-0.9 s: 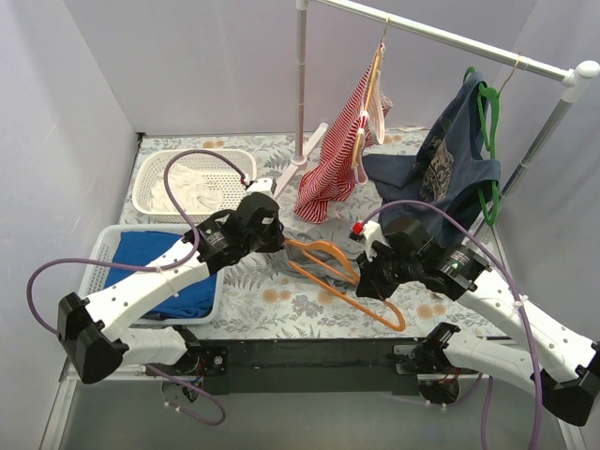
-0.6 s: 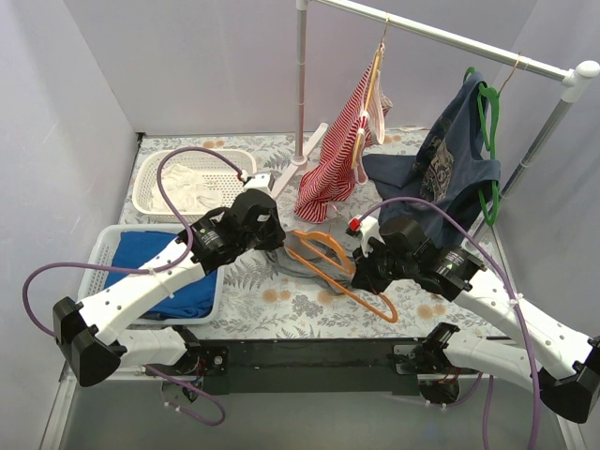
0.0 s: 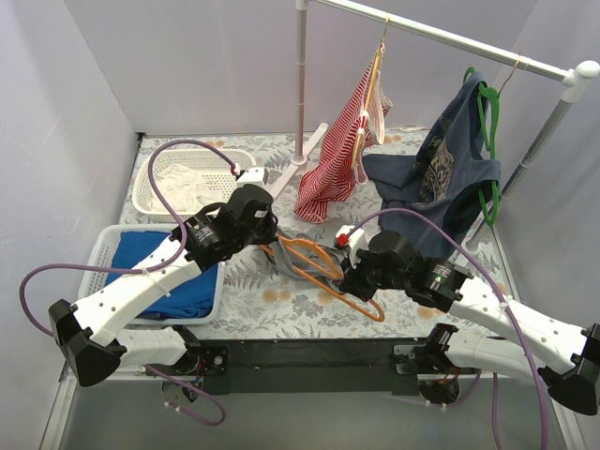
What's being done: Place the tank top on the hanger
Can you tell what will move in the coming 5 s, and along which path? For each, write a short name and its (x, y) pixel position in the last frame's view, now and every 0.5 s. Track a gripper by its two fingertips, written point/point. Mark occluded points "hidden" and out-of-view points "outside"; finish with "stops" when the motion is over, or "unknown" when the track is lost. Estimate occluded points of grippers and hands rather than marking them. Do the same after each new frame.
orange hanger: (321, 272) (318, 268) (314, 261) (311, 259) (305, 262) (299, 263) (298, 262) (297, 260) stops
robot's left gripper: (273, 227)/(275, 227) (269, 227)/(271, 227) (266, 224)/(268, 224) (261, 221)/(267, 222) (244, 224)/(259, 224) (260, 227)/(279, 230) (280, 223)/(293, 226) (280, 218)/(283, 218) stops
robot's right gripper: (340, 285)/(340, 285) (333, 281)/(333, 281) (331, 269)/(331, 269) (325, 271)/(325, 271) (316, 272)/(316, 272) (310, 273)/(310, 273) (309, 270)/(309, 270) (305, 265)/(305, 265) (307, 258)/(318, 245) (345, 247)/(352, 245) (333, 257)/(341, 254)

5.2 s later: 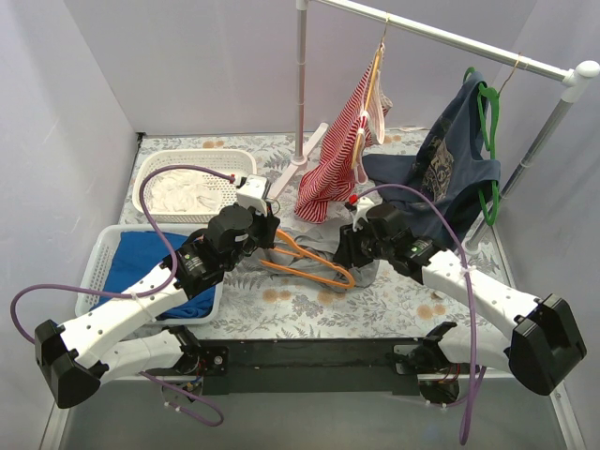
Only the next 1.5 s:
orange hanger: (295, 258) (295, 257) (295, 248) (294, 244)
robot's left gripper: (276, 218)/(279, 219) (275, 218)/(278, 218) (268, 210)/(271, 210) (266, 206)/(269, 206)
robot's right gripper: (334, 257)/(342, 254) (338, 253)/(338, 253) (351, 251)/(351, 251) (359, 254)/(359, 254)

